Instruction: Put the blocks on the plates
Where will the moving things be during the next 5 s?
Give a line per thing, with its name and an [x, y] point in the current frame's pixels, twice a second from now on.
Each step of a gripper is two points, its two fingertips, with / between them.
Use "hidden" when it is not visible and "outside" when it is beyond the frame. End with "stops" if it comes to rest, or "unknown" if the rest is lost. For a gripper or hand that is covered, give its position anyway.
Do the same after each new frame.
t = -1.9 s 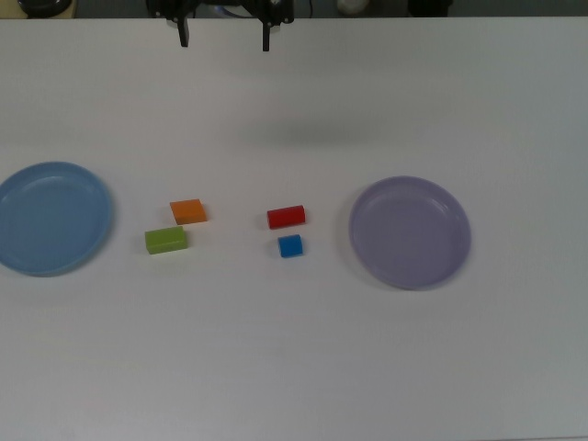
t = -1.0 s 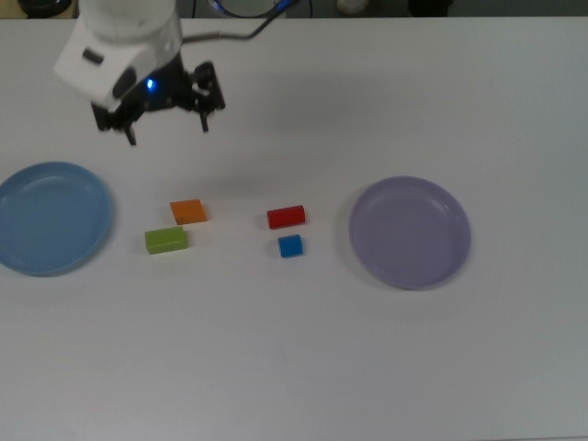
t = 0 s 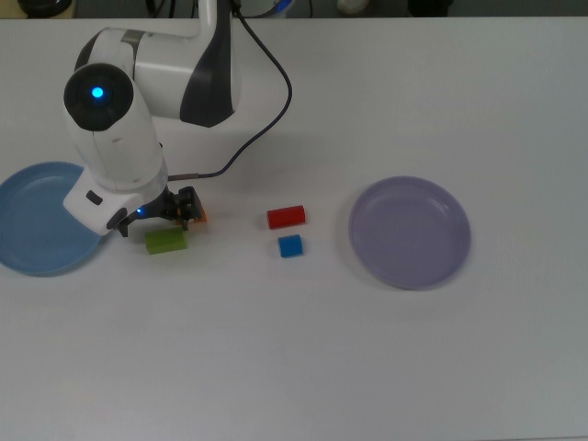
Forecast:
green rectangular block: [166, 240] [163, 240] [139, 228] [58, 196] [60, 206] [70, 204] stops
orange block: [188, 212] [188, 212] [188, 212] [188, 212] [188, 212] [188, 212] [188, 212] [188, 213] [186, 214] [130, 206] [81, 226]
gripper: [128, 232]/[183, 227] [142, 239]/[185, 235] [123, 228]/[162, 226] [42, 191]/[82, 192] [41, 202]/[80, 203] [37, 202]/[93, 203] [110, 196]/[165, 188] [166, 210]/[218, 200] [169, 214]/[202, 209] [127, 209]/[159, 207] [60, 226]/[92, 228]

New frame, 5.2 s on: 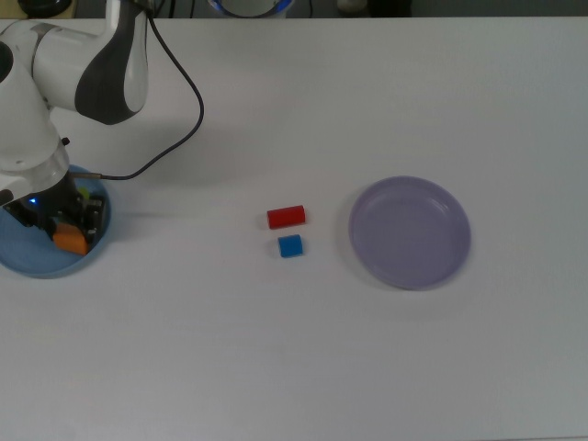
blue cube: [290, 246] [290, 246] [290, 246] [290, 246] [290, 246] [293, 246] [301, 245] [365, 229] [376, 234] stops
gripper: [58, 237]/[89, 238] [43, 235]/[92, 238] [152, 238]/[209, 239] [237, 229]/[292, 224] [262, 238]/[313, 233] [275, 243]/[298, 241] [281, 244]/[304, 242] [362, 222]/[385, 218] [362, 225]/[392, 221] [319, 217]/[363, 213] [255, 210]/[301, 203]

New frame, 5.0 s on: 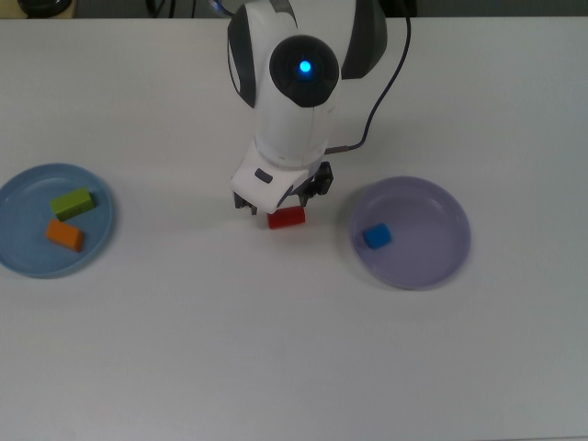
red cylinder block: [286, 217] [286, 217] [286, 221] [286, 218] [286, 206] [286, 201] [292, 198] [312, 194] [369, 203] [392, 215] [388, 213]
gripper: [255, 210]/[301, 203] [256, 208]/[301, 199] [257, 217]/[291, 210] [251, 210]/[289, 202] [250, 198]/[303, 198] [260, 206]/[307, 204] [269, 205]/[304, 203] [289, 201]/[327, 199] [381, 213]/[417, 207] [376, 224]/[410, 218] [365, 221]/[415, 213]

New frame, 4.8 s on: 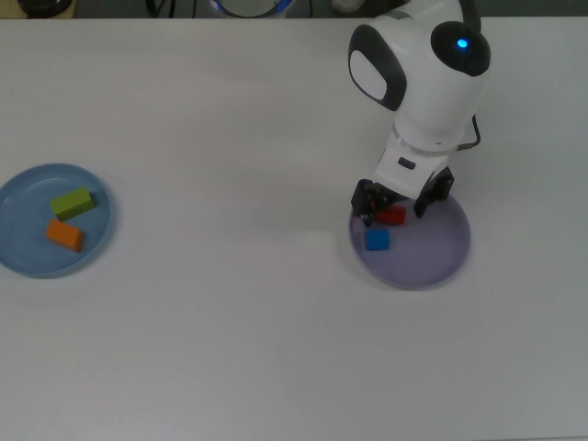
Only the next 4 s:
gripper: [370, 223]/[416, 215] [321, 202]/[376, 202] [227, 141]/[291, 157] [147, 89]/[215, 110] [147, 72]/[214, 92] [157, 68]/[224, 86] [178, 59]/[244, 69] [142, 31]/[212, 32] [143, 30]/[214, 32]

